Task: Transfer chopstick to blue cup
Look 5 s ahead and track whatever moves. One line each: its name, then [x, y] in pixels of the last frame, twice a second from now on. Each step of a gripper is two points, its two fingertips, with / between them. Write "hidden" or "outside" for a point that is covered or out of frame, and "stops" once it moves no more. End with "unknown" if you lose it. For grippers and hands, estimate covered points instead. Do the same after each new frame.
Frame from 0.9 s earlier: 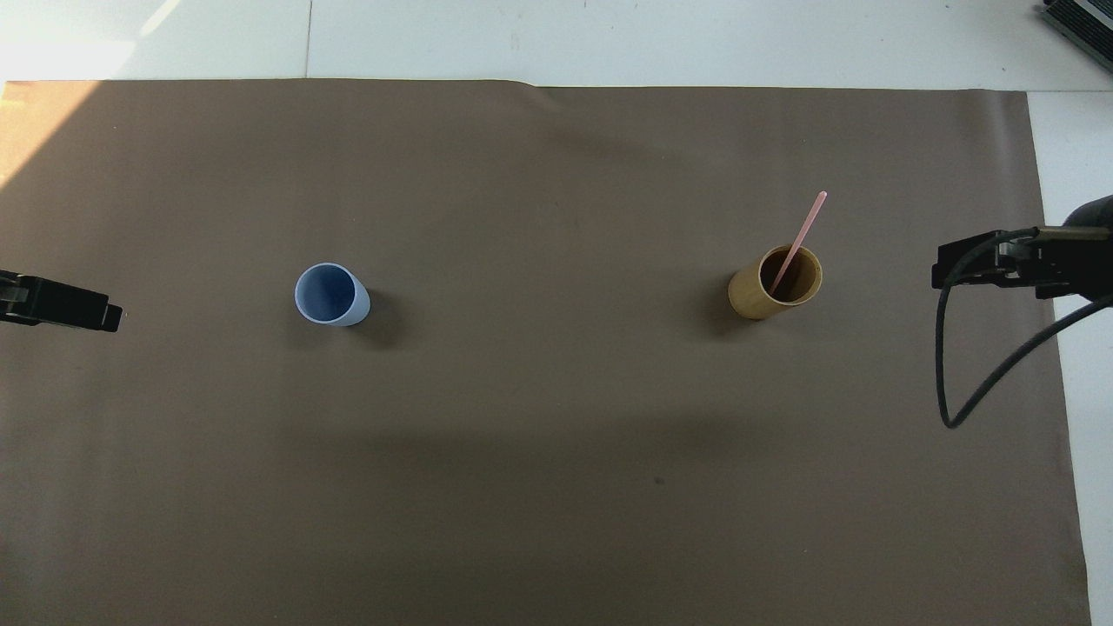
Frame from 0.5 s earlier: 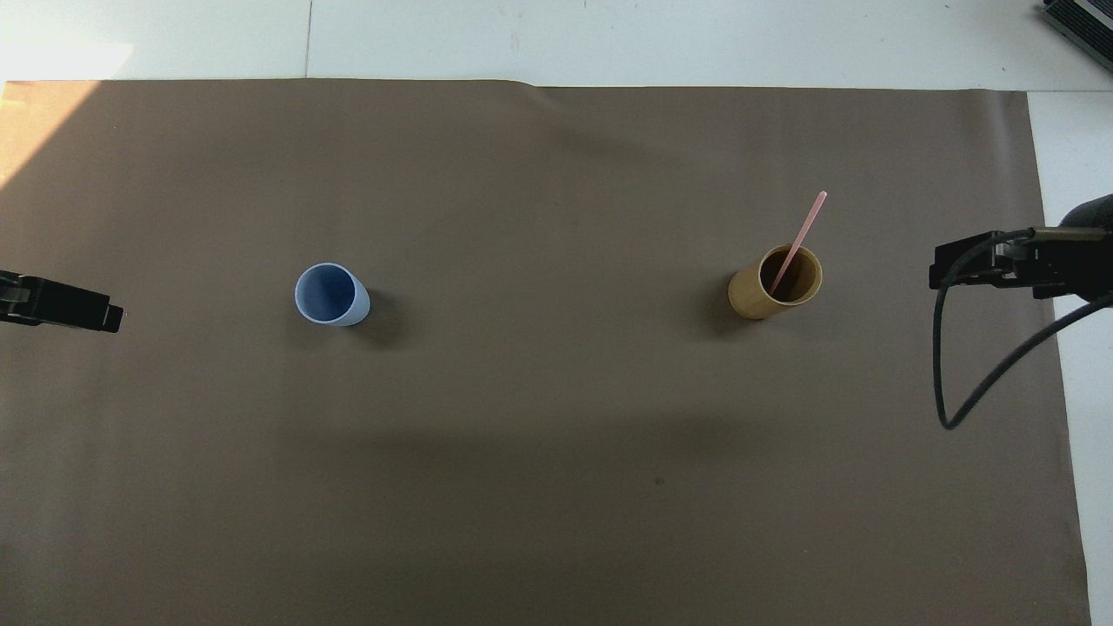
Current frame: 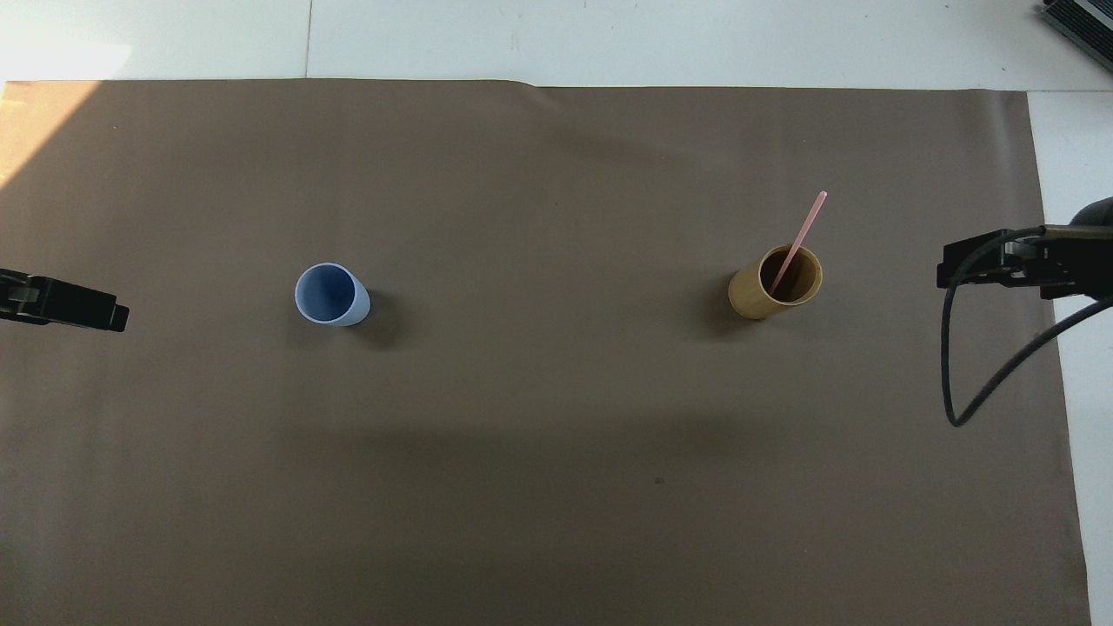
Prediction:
blue cup: [332, 296] [332, 296] [332, 296] [332, 297] [328, 306] [347, 306] [482, 316] [528, 315] [536, 317] stops
left gripper: [127, 313]/[123, 327] [210, 287]/[210, 303] [299, 281]/[297, 296] [325, 291]/[321, 305] [321, 297]/[317, 311] [345, 294]/[340, 307] [493, 304]/[489, 315] [541, 304]/[537, 315] [553, 299]/[550, 313] [477, 282]/[475, 297] [330, 267]/[327, 284]
right gripper: [937, 282]/[939, 268] [937, 282]/[939, 268] [936, 280]/[938, 266] [932, 281]/[934, 267] [931, 277]/[933, 263] [928, 269]/[930, 256] [900, 233]/[902, 219] [810, 206]/[811, 191] [792, 215]/[792, 201] [793, 217]/[796, 203] [812, 203]/[820, 188]

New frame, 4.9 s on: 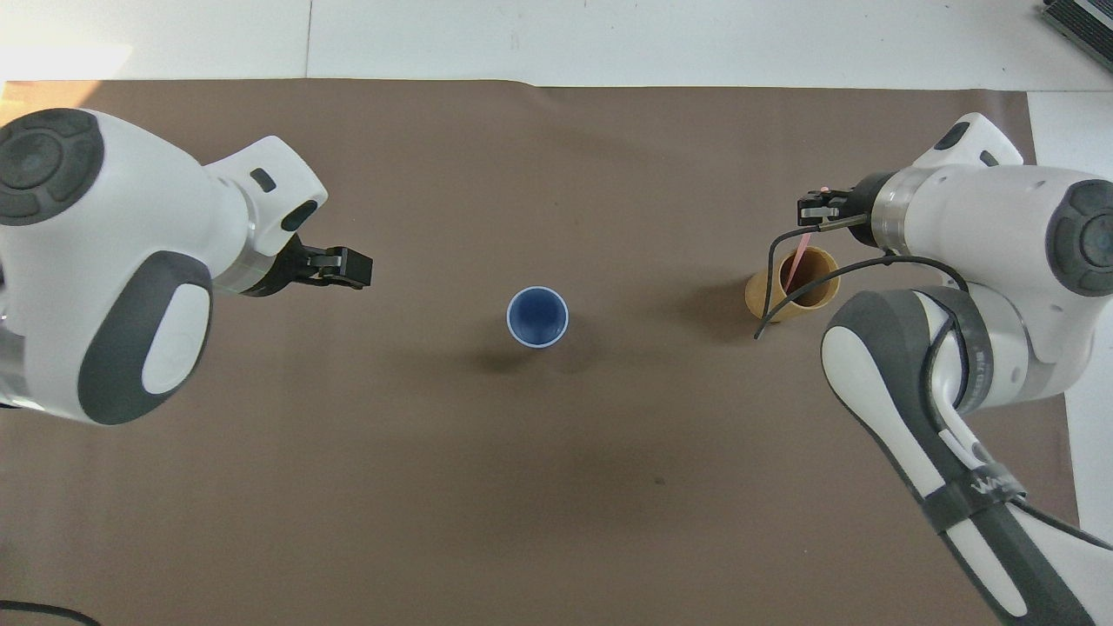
pink chopstick: [802, 249] [828, 214] [784, 212] [610, 254] [553, 273] [550, 297] [539, 288] stops
left gripper: [370, 266]/[367, 283] [230, 270]/[228, 285] [153, 289]/[150, 304] [120, 299]/[117, 315] [118, 301]/[115, 317] [122, 301]/[118, 317] [123, 302]/[119, 318] [122, 303]/[119, 318] [117, 303]/[113, 318] stops
right gripper: [800, 214]/[807, 200] [842, 176]/[852, 156] [798, 183]/[810, 160] [610, 235]/[626, 214] [541, 263]/[558, 249] [543, 283]/[558, 271] [523, 283]/[590, 260] [518, 281]/[606, 255] [732, 272]/[771, 252] [913, 272]/[915, 256] [920, 270]/[922, 255]

